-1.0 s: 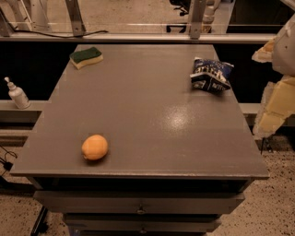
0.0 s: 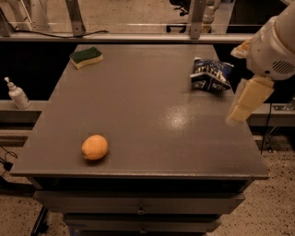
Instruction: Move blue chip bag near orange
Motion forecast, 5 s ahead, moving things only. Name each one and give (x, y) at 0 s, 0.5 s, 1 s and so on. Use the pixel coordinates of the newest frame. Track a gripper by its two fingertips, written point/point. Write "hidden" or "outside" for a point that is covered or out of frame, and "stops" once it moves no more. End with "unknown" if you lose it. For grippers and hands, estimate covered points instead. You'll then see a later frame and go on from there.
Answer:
blue chip bag: (211, 75) (211, 75) (211, 75) (211, 75) (212, 75) (209, 72) (202, 74) (191, 77) (181, 80) (171, 83) (158, 94)
robot gripper: (231, 53)/(229, 123) (218, 52)/(212, 113) (212, 54)/(205, 107) (208, 57)/(202, 100) (204, 60)/(199, 88) (202, 60)/(199, 79) (196, 61)/(194, 77) (187, 62)/(185, 77) (178, 64)/(177, 78) (166, 67)/(167, 82) (153, 79)/(156, 95)

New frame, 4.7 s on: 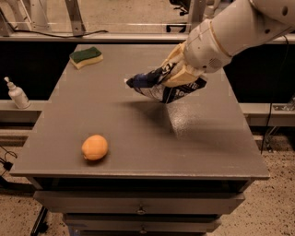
blue chip bag: (166, 84) (154, 99) (147, 110) (141, 119) (137, 125) (135, 128) stops
robot gripper: (162, 69)/(163, 84) (148, 85)/(152, 100) (141, 98)/(146, 114) (136, 109)/(144, 126) (133, 117)/(141, 139) (130, 123)/(138, 152) (126, 129)/(135, 165) (130, 105)/(145, 184) (136, 95)/(152, 178) (152, 73)/(169, 164) (192, 38)/(210, 135)

